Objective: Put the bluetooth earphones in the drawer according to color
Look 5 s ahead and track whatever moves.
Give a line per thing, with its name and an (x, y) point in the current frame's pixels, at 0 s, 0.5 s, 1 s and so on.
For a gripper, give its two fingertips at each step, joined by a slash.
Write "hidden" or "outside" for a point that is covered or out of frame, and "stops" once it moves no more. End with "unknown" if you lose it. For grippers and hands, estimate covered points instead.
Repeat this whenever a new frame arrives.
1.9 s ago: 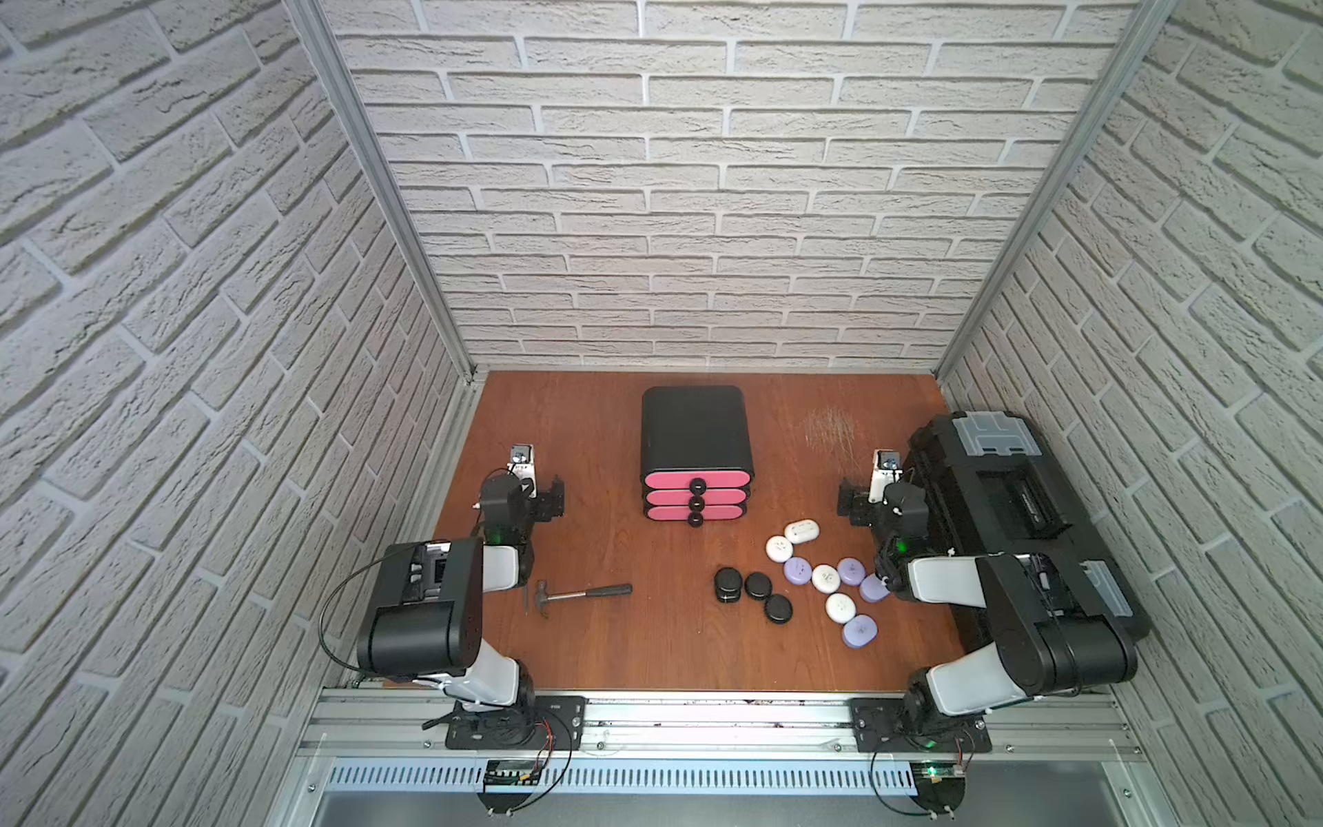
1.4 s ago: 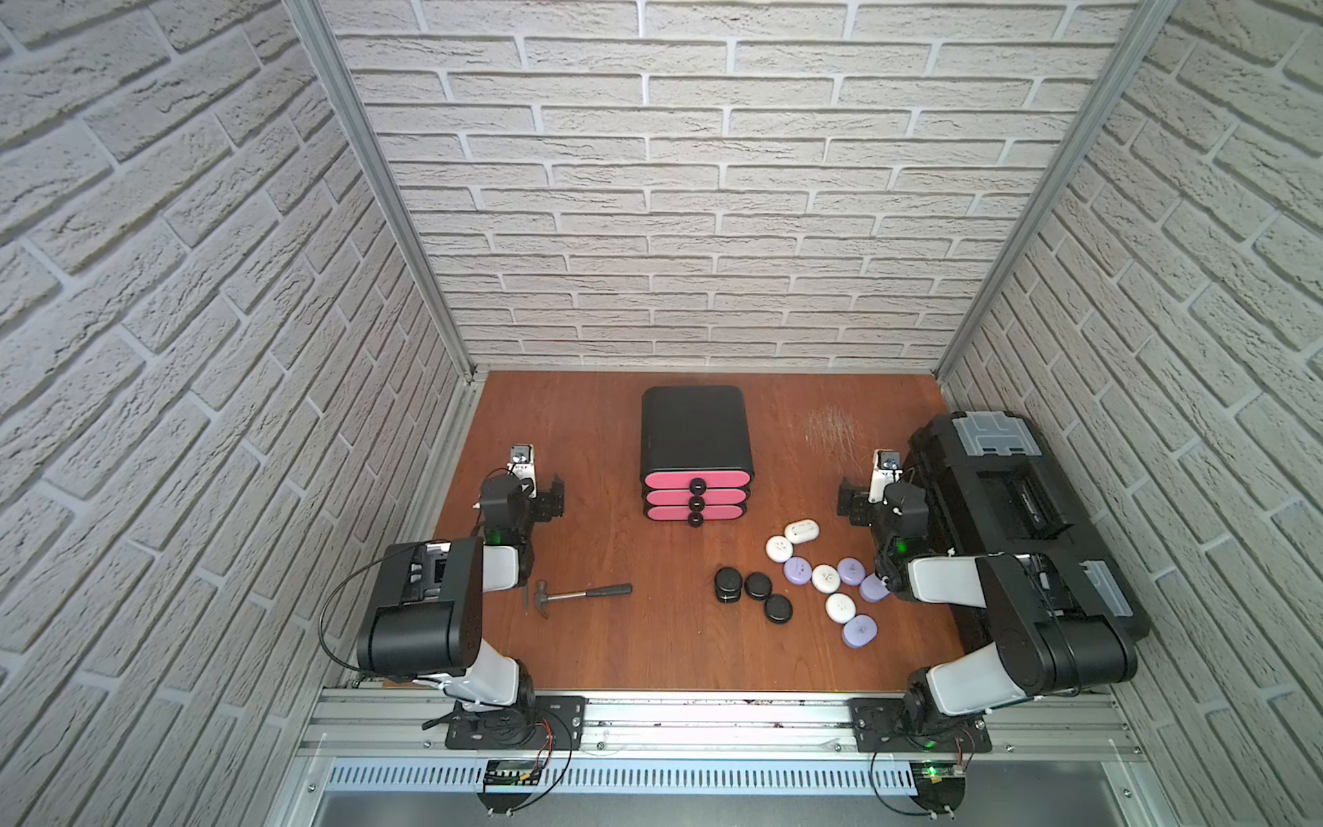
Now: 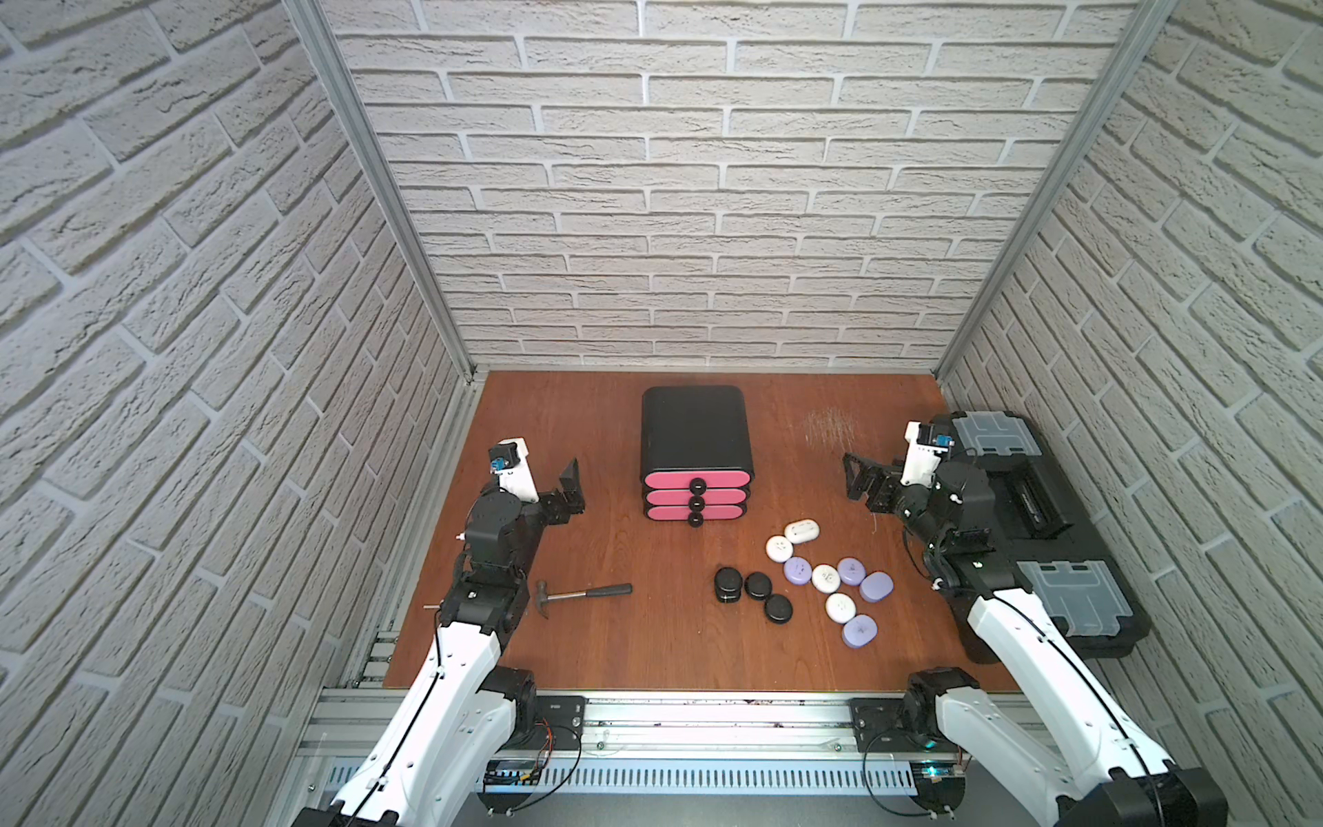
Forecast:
black drawer cabinet: (695, 451) (695, 451) (689, 449) (667, 442) (666, 440) (671, 440) (695, 440) (706, 440) (698, 433) stops
pink drawer with black knob: (695, 442) (695, 442) (689, 440) (667, 432) (666, 430) (671, 430) (698, 430) (710, 430) (702, 423) (700, 421) (727, 455)
robot's left gripper: (527, 472)/(575, 462) (561, 500)/(600, 486) (567, 499)/(604, 485) (577, 498)/(614, 486) (570, 442)/(605, 424) (617, 440)/(649, 420) (667, 460)/(703, 447) (605, 507)/(648, 502) (604, 496)/(648, 493) stops
robot's right gripper: (845, 457)/(890, 463) (798, 480)/(828, 487) (728, 455)/(754, 457) (694, 441)/(721, 443) (732, 463)/(765, 460) (747, 485)/(784, 479) (750, 489)/(779, 484) (735, 482)/(755, 481) (719, 463)/(735, 463) (717, 455)/(729, 456) (746, 493)/(758, 493)

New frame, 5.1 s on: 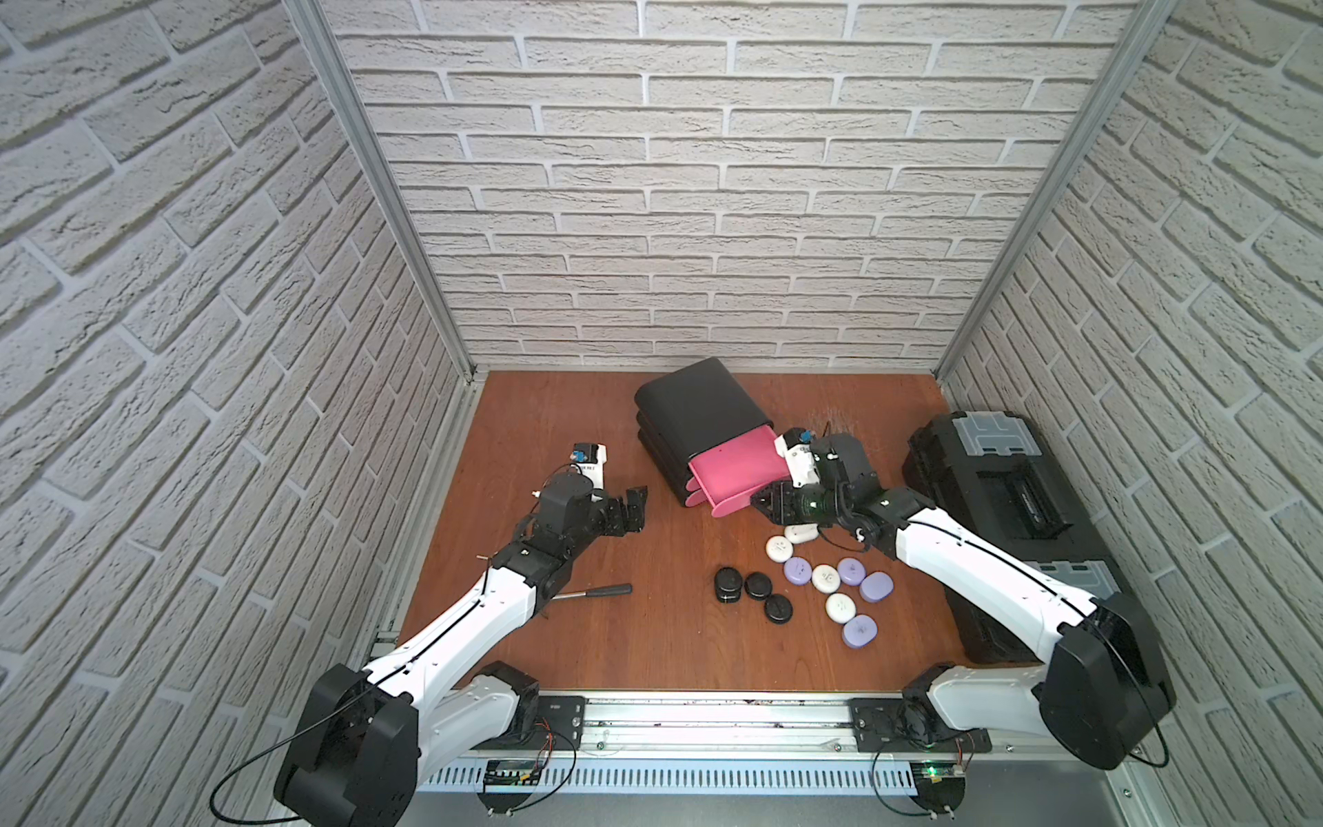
round black earphone case: (728, 579) (728, 579) (728, 579) (728, 579) (728, 579) (724, 581) (727, 547) (733, 477) (755, 473) (765, 494) (767, 494)
robot's right gripper: (753, 500)/(766, 500) (759, 506)/(778, 505) (761, 535)/(788, 530) (737, 578)/(766, 561) (713, 598)/(744, 576) (712, 589)/(733, 577) (707, 563)/(729, 550) (725, 476)/(749, 469) (743, 470)/(767, 465) (742, 471)/(781, 462) (775, 504)/(821, 492)

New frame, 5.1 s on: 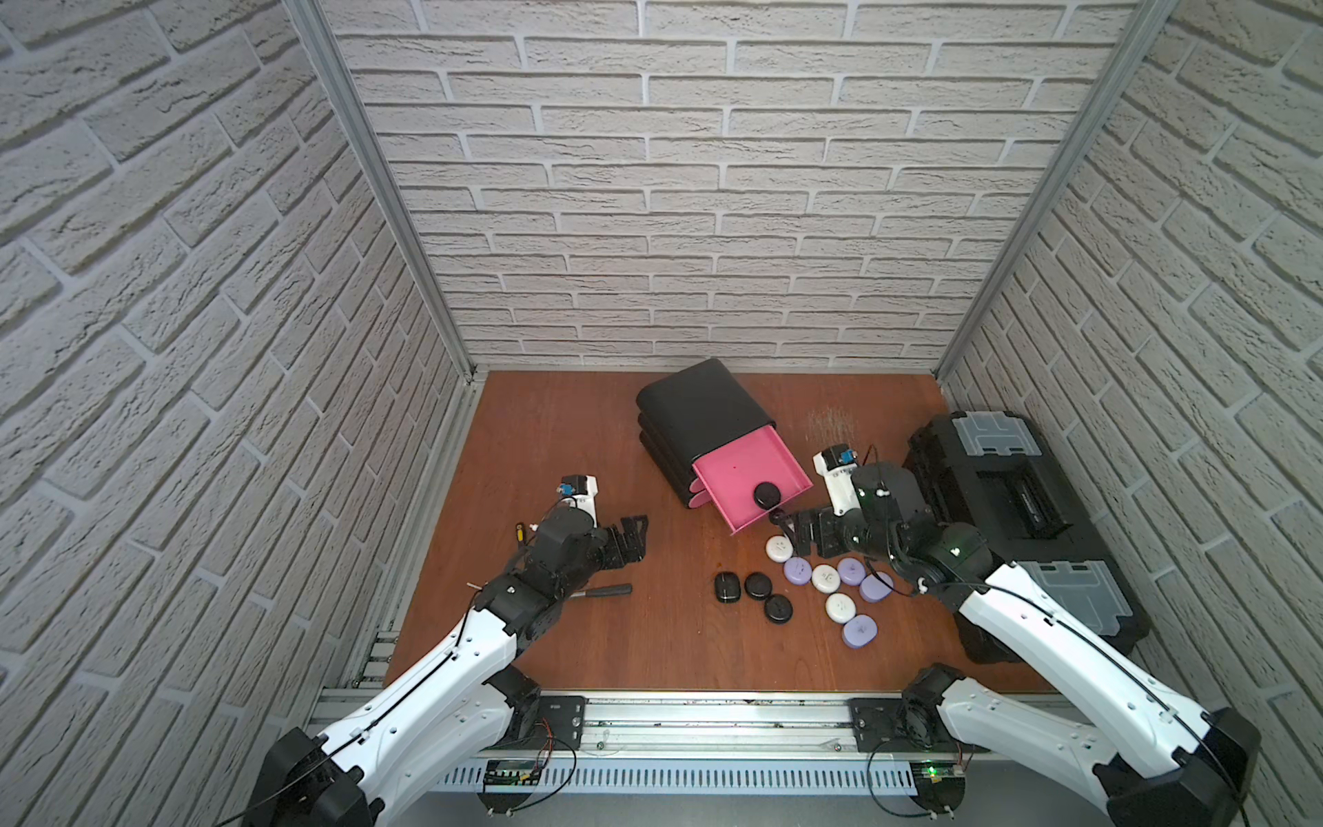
robot's left gripper: (605, 531)/(647, 520) (643, 570)/(693, 569) (693, 562)/(740, 567) (698, 564)/(742, 568) (693, 577)/(742, 584) (699, 581)/(737, 585) (702, 579)/(726, 581) (671, 572)/(697, 573) (675, 506)/(703, 508) (715, 469)/(741, 474) (720, 471)/(745, 476)
robot's right gripper: (782, 520)/(829, 508) (817, 533)/(866, 527) (818, 530)/(869, 528) (818, 529)/(869, 528) (818, 529)/(869, 528) (818, 528)/(869, 527) (819, 529)/(870, 528) (819, 529)/(870, 528) (823, 542)/(874, 543) (805, 576)/(845, 574) (792, 597)/(825, 593)

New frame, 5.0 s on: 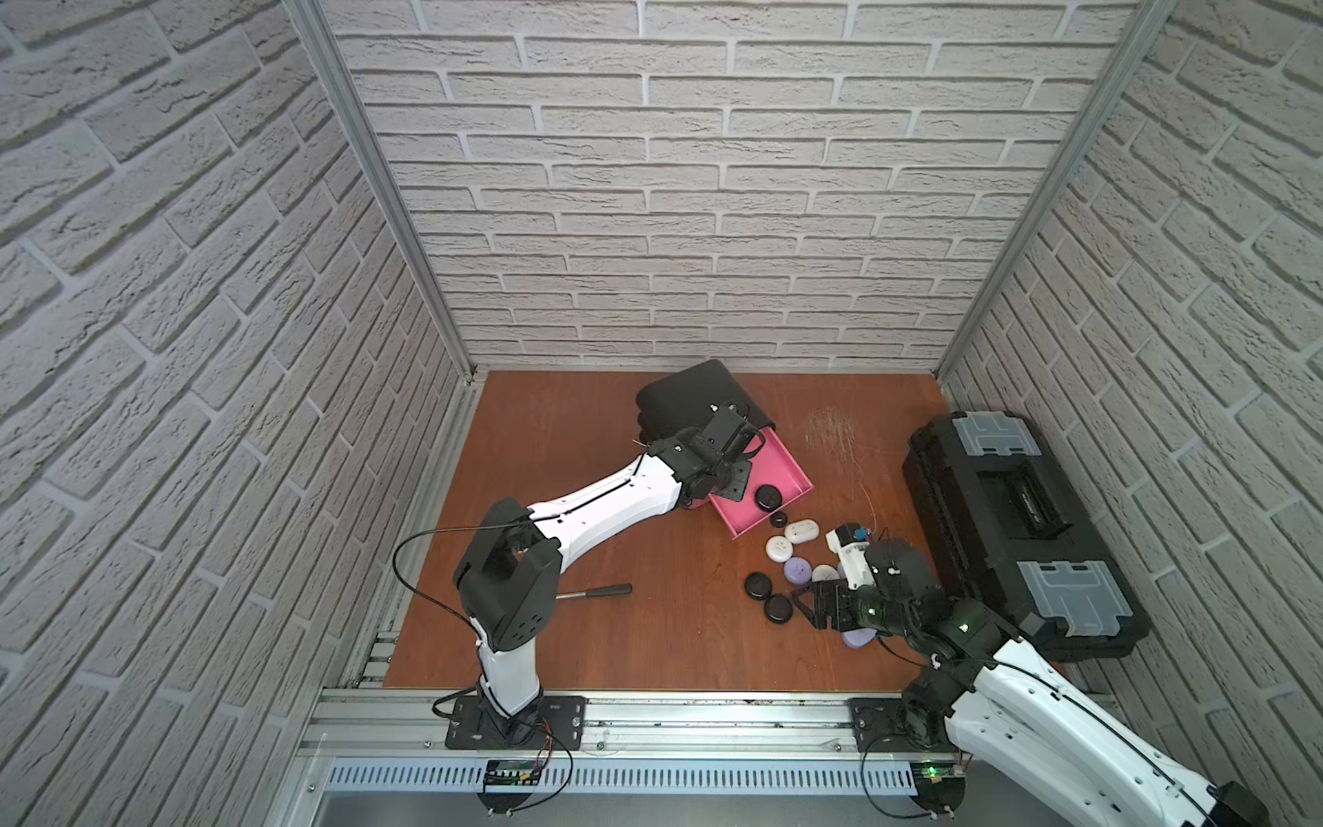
round black earphone case: (777, 608) (777, 608) (777, 608) (777, 608) hidden hidden hidden hidden (782, 493) (774, 471) (778, 478)
robot's left gripper: (720, 471)/(744, 476) (718, 470)/(752, 476) (688, 469)/(739, 477) (617, 540)/(667, 539) (602, 553)/(650, 547) (600, 556)/(649, 550) (599, 558)/(647, 552) (600, 568)/(647, 561) stops
robot's right gripper: (793, 597)/(826, 593) (788, 600)/(820, 595) (781, 613)/(812, 603) (774, 619)/(803, 606) (763, 615)/(792, 604) (760, 620)/(790, 607) (764, 615)/(788, 606) (784, 555)/(810, 549) (761, 485)/(786, 480) (765, 476)/(789, 472) (765, 473)/(796, 468)

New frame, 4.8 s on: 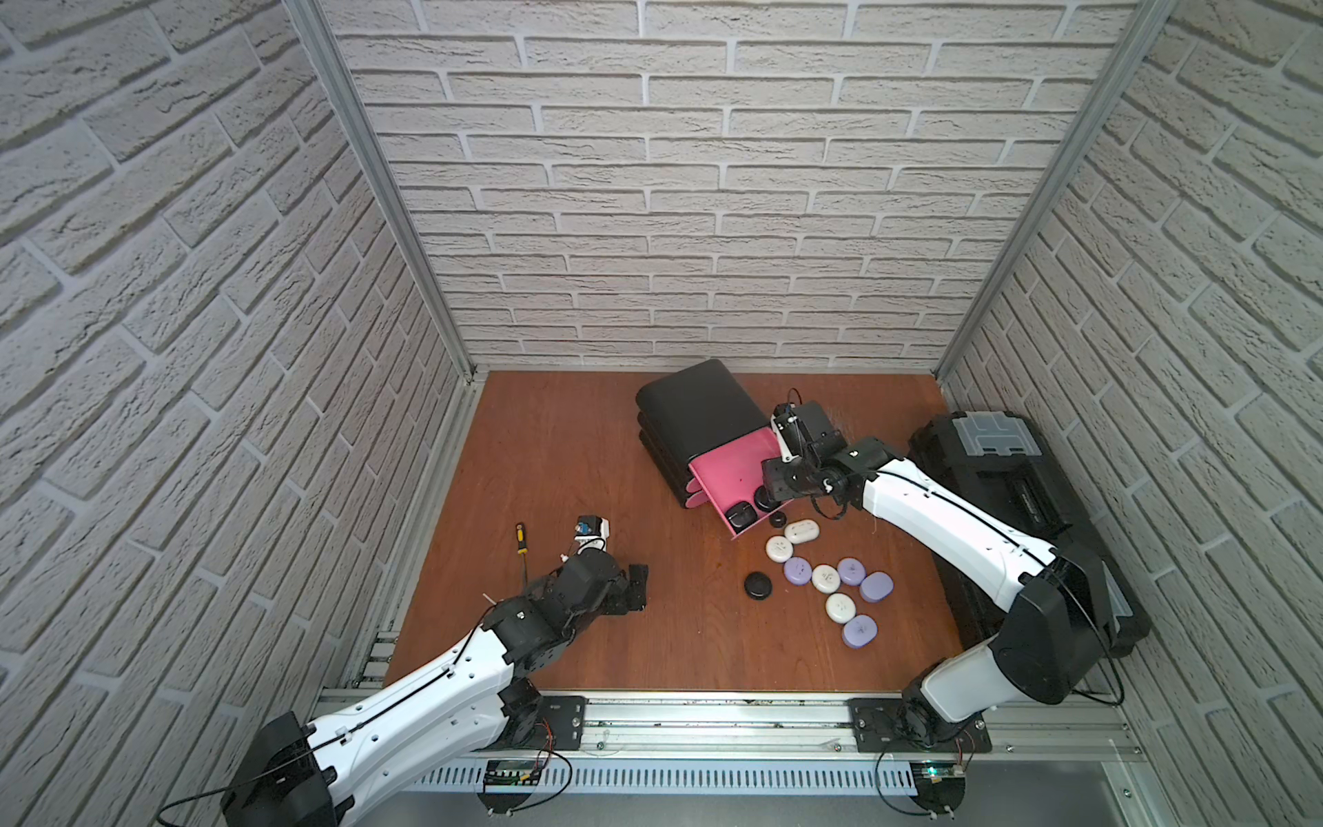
round black earphone case: (757, 585) (757, 585) (757, 585) (757, 585) (752, 586) (748, 587) (727, 584) (703, 538) (727, 492) (732, 482) (733, 480)
robot's right gripper: (766, 479)/(795, 473) (768, 473)/(799, 468) (776, 552)/(801, 543) (757, 605)/(782, 591) (748, 608)/(776, 591) (736, 594)/(758, 582) (719, 598)/(740, 584) (685, 551)/(705, 534) (721, 491)/(745, 483) (722, 483)/(745, 476) (724, 477)/(748, 470)

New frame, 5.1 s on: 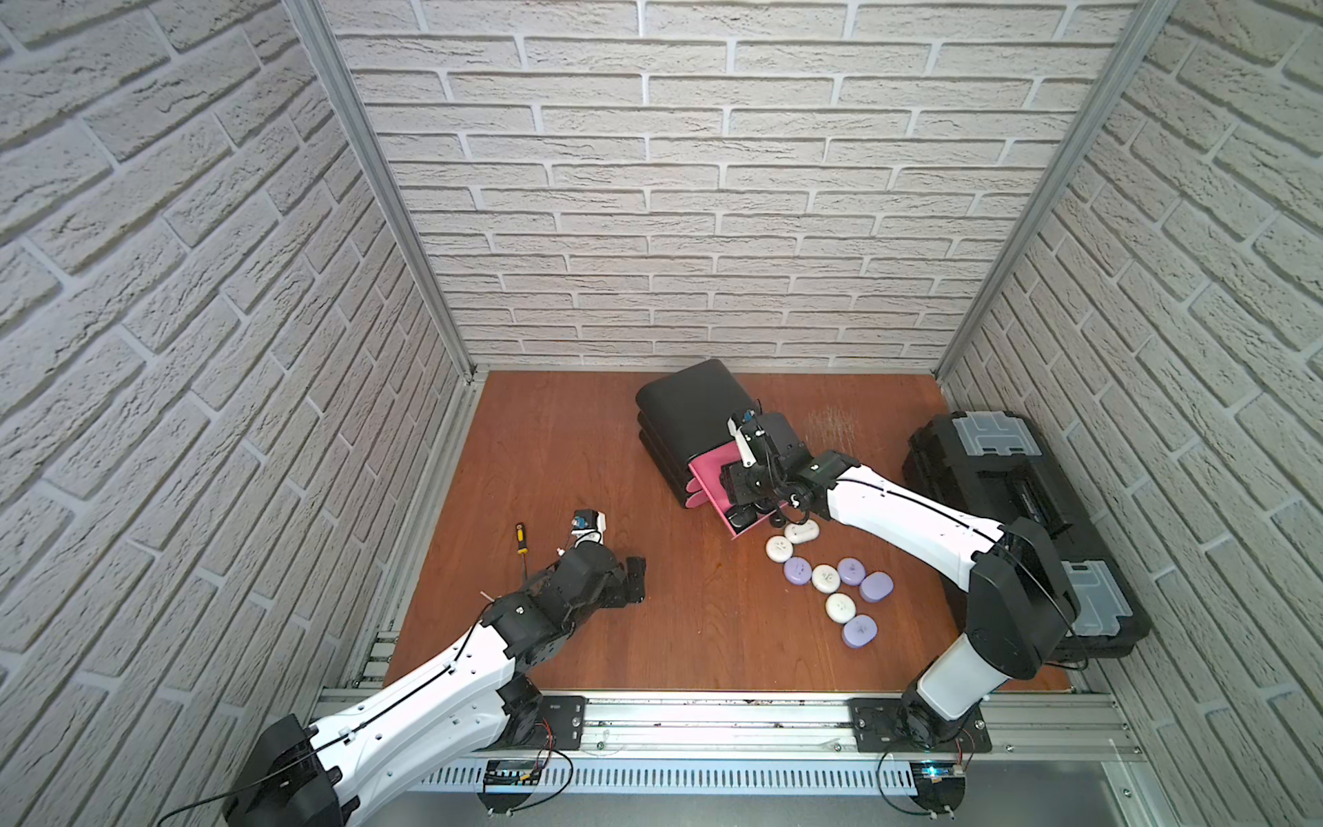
pink drawer with black knob: (750, 482) (750, 482) (750, 482) (750, 482) (750, 482) (749, 480) (740, 462) (721, 436) (711, 422) stops
robot's left gripper: (597, 568)/(644, 560) (606, 499)/(656, 493) (622, 425)/(675, 424) (650, 391)/(699, 398) (660, 384)/(705, 392) (666, 386)/(708, 393) (666, 386)/(708, 392) (666, 387)/(708, 393) stops
robot's right gripper: (723, 478)/(750, 470) (729, 471)/(760, 462) (787, 506)/(814, 502) (802, 545)/(820, 543) (781, 542)/(797, 541) (774, 529)/(782, 529) (770, 507)/(777, 507) (751, 465)/(758, 465) (734, 441)/(740, 442) (749, 443)/(757, 446) (740, 450)/(744, 452)

